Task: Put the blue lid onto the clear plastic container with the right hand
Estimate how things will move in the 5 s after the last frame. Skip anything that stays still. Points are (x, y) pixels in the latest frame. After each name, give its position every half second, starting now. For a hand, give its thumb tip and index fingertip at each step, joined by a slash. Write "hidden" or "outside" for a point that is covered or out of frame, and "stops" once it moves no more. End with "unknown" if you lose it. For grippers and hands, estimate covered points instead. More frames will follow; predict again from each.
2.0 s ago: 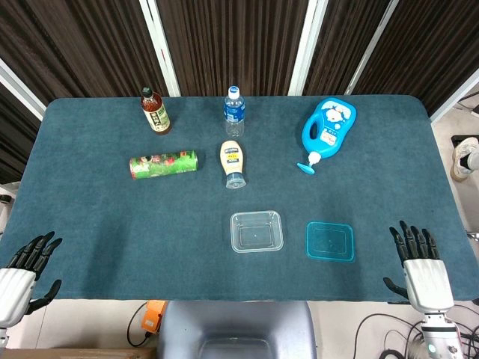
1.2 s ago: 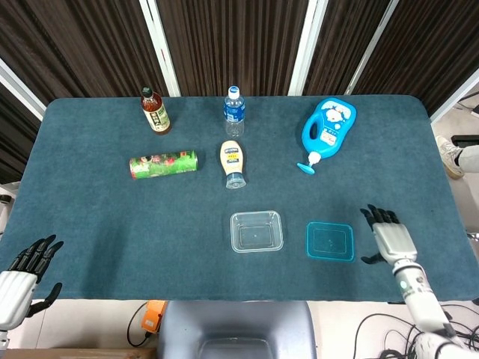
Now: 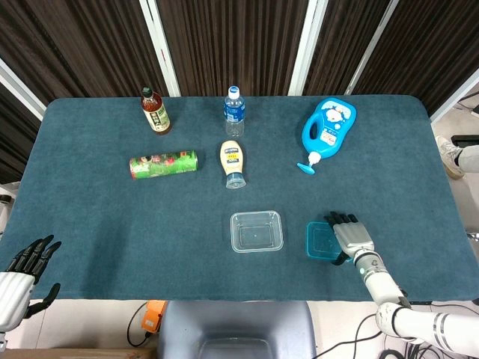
blue plastic lid: (330, 242) (330, 241) (326, 230) (298, 214) (275, 224) (268, 228) (262, 229) stops
right hand: (332, 263)/(325, 217) (332, 262)/(327, 218) (329, 252)/(321, 207) (301, 238)/(292, 190) (279, 246)/(268, 199) (272, 251)/(260, 205) (267, 252)/(255, 206) (264, 253)/(253, 207) stops

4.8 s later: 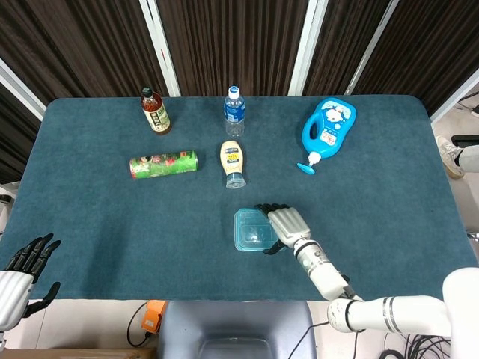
right hand: (263, 251)/(254, 206) (262, 251)/(253, 206) (262, 252)/(253, 207) (262, 253)/(252, 208) (267, 254)/(253, 208) (274, 257)/(254, 211) (271, 267)/(249, 233) (266, 265)/(247, 233) stops

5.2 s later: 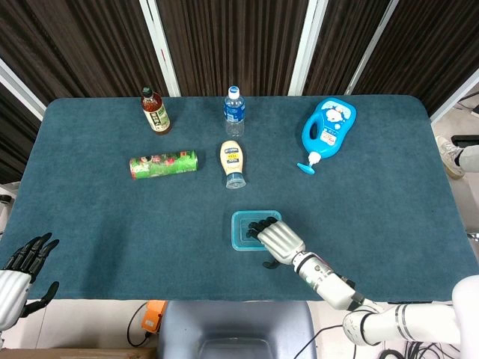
right hand: (263, 264)/(246, 234) (262, 263)/(246, 233) (260, 265)/(243, 234) (255, 270)/(238, 239) (252, 274)/(234, 243) (250, 276)/(230, 246) stops

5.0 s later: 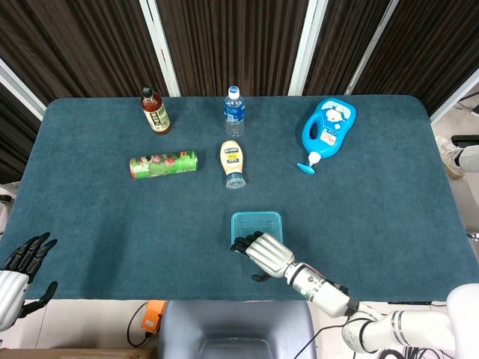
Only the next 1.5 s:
right hand: (251, 277)/(231, 248) (254, 272)/(234, 241) (296, 261)/(275, 219) (374, 268)/(375, 219)

